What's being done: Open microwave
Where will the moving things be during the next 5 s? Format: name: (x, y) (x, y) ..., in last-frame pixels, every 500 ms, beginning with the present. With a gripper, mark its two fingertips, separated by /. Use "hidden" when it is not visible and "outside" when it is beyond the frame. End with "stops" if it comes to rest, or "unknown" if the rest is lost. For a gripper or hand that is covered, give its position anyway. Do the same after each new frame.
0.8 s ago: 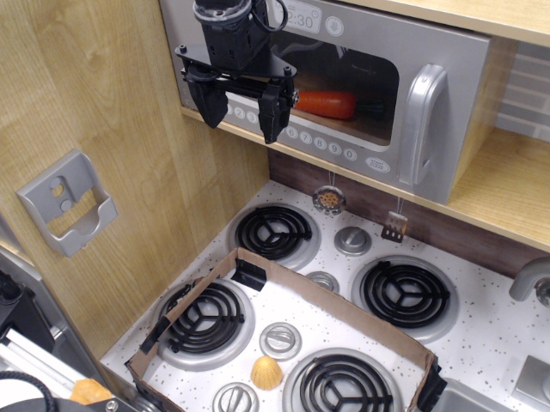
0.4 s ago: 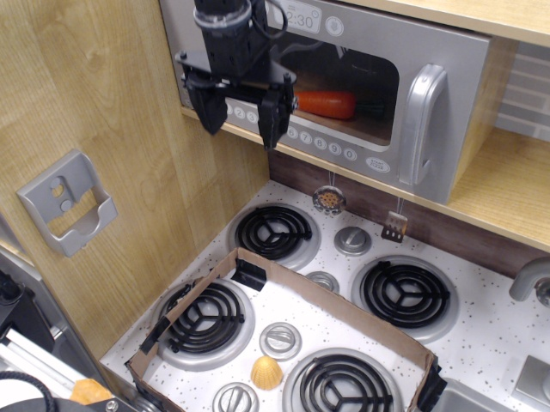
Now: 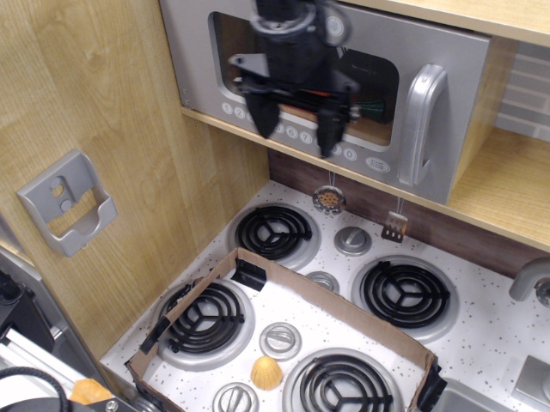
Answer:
gray microwave door: (316, 89) (316, 89) (316, 89) (316, 89) (315, 91) (311, 96) (306, 101) (298, 108) (274, 120) (277, 120) (279, 120)
black gripper: (266, 137)/(326, 157) (327, 154)/(398, 179) (359, 139)/(428, 165) (380, 123)/(439, 146) (380, 134)/(422, 149) (375, 152)/(408, 163) (342, 167)/(393, 182) (302, 183)/(375, 204) (280, 218)/(367, 235) (351, 250)/(444, 265) (465, 233)/(523, 251)

